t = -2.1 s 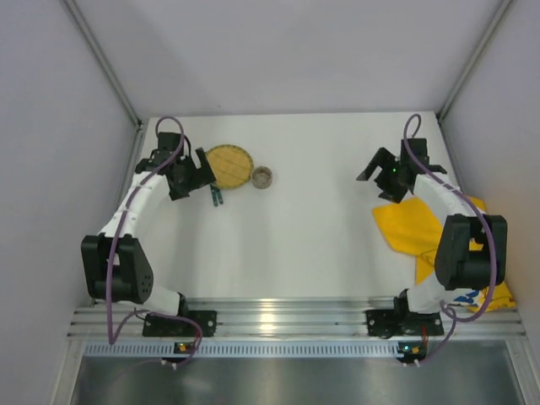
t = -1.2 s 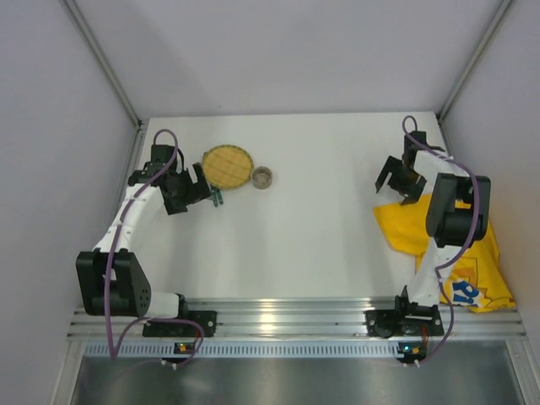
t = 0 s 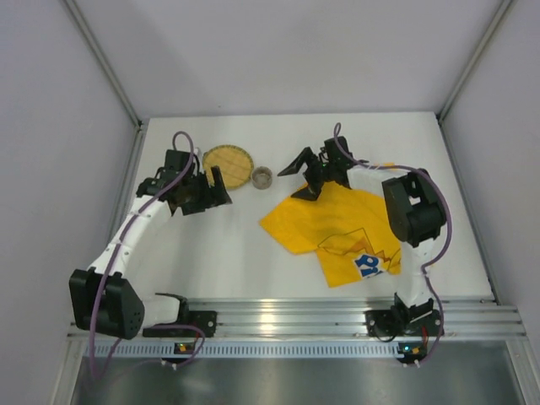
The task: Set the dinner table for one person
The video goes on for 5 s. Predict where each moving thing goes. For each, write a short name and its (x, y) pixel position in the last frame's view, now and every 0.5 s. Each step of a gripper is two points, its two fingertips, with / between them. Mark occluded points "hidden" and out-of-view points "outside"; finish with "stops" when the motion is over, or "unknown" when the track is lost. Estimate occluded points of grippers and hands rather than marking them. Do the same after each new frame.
yellow Pikachu placemat: (354, 224) (354, 224) (354, 224) (354, 224) (354, 224) (355, 224) (342, 228) (315, 238) (307, 245) (309, 243) (321, 234)
robot's left gripper: (205, 209)/(231, 201) (286, 232)/(311, 237) (311, 252)/(334, 258) (312, 257)/(332, 264) (314, 271)/(332, 278) (333, 276)/(334, 276) (304, 279)/(304, 279) (241, 275)/(241, 275) (241, 269)/(241, 269) (250, 267)/(250, 267) (248, 264)/(248, 264)
robot's right gripper: (279, 175)/(292, 194) (356, 160)/(370, 181) (370, 201)/(386, 222) (371, 205)/(388, 225) (371, 206)/(388, 226) (372, 207)/(389, 226) (371, 207)/(389, 226) (364, 208)/(382, 226) (360, 233)/(381, 252) (364, 257)/(374, 267) (386, 226)/(386, 226)

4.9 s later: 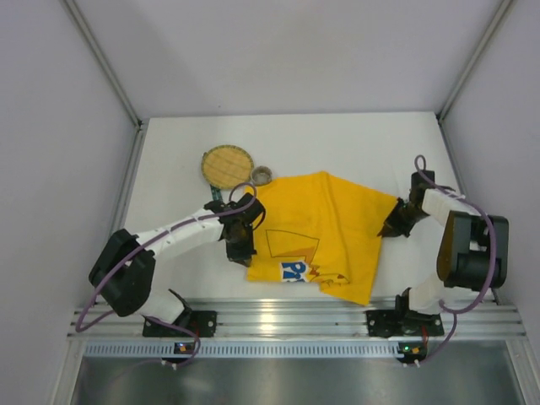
round woven plate: (228, 166) (228, 166) (228, 166) (228, 166) (228, 166) (228, 166) (229, 164) (228, 154) (235, 140) (301, 200) (310, 242)
robot's left gripper: (248, 264)/(248, 264) (239, 271)/(239, 271) (229, 274)/(229, 274) (200, 270)/(230, 260) (194, 204)/(220, 189) (200, 184)/(214, 170) (207, 177)/(213, 170) (210, 164)/(211, 163) (206, 135)/(206, 135) (280, 206)/(281, 206) (285, 237)/(288, 236)
robot's right gripper: (380, 236)/(381, 236) (405, 223)/(406, 223) (395, 219)/(396, 219) (384, 206)/(402, 221) (390, 187)/(410, 205) (382, 208)/(403, 225) (382, 211)/(404, 228) (383, 214)/(404, 230) (386, 200)/(407, 217) (383, 202)/(403, 220) (381, 211)/(401, 228)

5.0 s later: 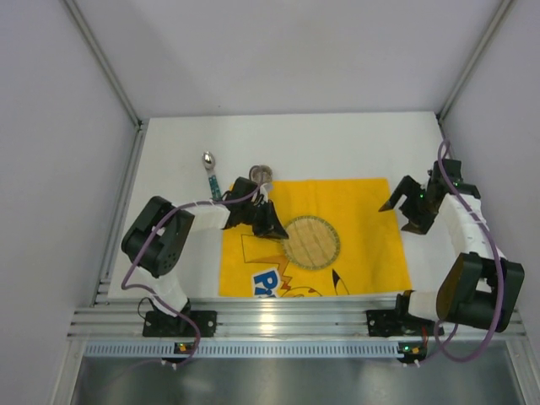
small grey-brown cup: (262, 175) (261, 175) (260, 175) (259, 173) (266, 169) (346, 159) (357, 202) stops
robot's left gripper: (286, 237)/(288, 237) (260, 236)/(282, 229) (234, 223)/(259, 215) (215, 235)/(241, 226) (211, 237)/(238, 229) (203, 220)/(229, 210) (200, 203)/(224, 192) (201, 194)/(222, 185) (203, 185)/(211, 182) stops
robot's right gripper: (381, 210)/(402, 228) (342, 185)/(365, 197) (274, 156)/(294, 164) (257, 175)/(273, 182) (265, 173)/(266, 173) (345, 163)/(345, 163) (367, 206)/(367, 206) (365, 203)/(379, 209) (368, 205)/(382, 211) (368, 209)/(382, 214) (367, 210)/(380, 215)

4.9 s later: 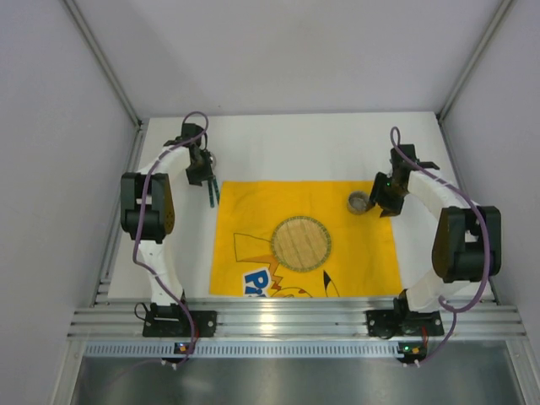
green-handled fork: (209, 179) (209, 180) (205, 179) (192, 175) (217, 196) (240, 230) (247, 239) stops
green-handled spoon: (213, 177) (213, 177) (213, 179) (213, 179) hidden (213, 179) hidden (213, 179) (212, 178) (199, 170) (269, 160)
robot's left gripper: (202, 185)/(210, 183) (203, 186)/(211, 184) (204, 186)/(206, 185) (193, 183)/(193, 183) (211, 189)/(212, 189) (241, 241)/(242, 241) (229, 239)/(256, 233) (197, 170)/(221, 164) (210, 180)/(215, 179) (199, 171)/(200, 171) (259, 137)/(259, 136)
robot's right gripper: (367, 210)/(380, 215) (366, 209)/(378, 214) (364, 205)/(376, 210) (363, 196)/(379, 202) (363, 183)/(390, 194) (365, 199)/(393, 210) (368, 200)/(396, 211) (369, 206)/(397, 217) (369, 210)/(398, 221) (367, 199)/(396, 209) (321, 178)/(342, 185)

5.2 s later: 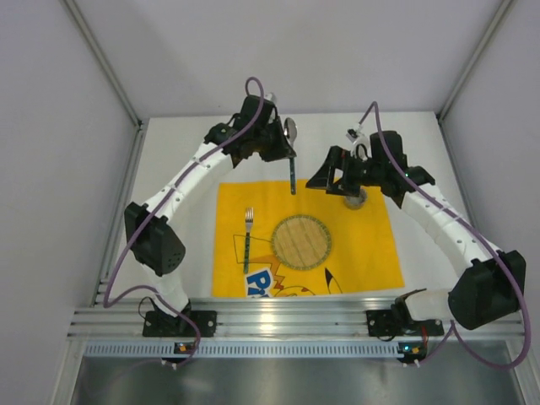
green-handled spoon: (292, 156) (311, 168) (337, 187) (350, 238) (345, 239) stops
robot's left gripper: (291, 154)/(291, 153) (309, 165)/(310, 164) (295, 175)/(323, 169) (256, 191)/(285, 185) (242, 205)/(271, 199) (242, 206)/(271, 200) (201, 194)/(232, 187) (165, 207)/(195, 203) (165, 212)/(192, 207) (179, 200)/(205, 198) (177, 198)/(203, 195)
robot's right gripper: (308, 184)/(327, 190) (304, 189)/(313, 192) (326, 200)/(327, 201) (349, 253)/(350, 254) (344, 255)/(345, 256) (343, 259)/(358, 265) (338, 212)/(358, 214) (343, 211)/(367, 202) (343, 211)/(368, 200) (329, 203)/(352, 195) (331, 191)/(358, 190)

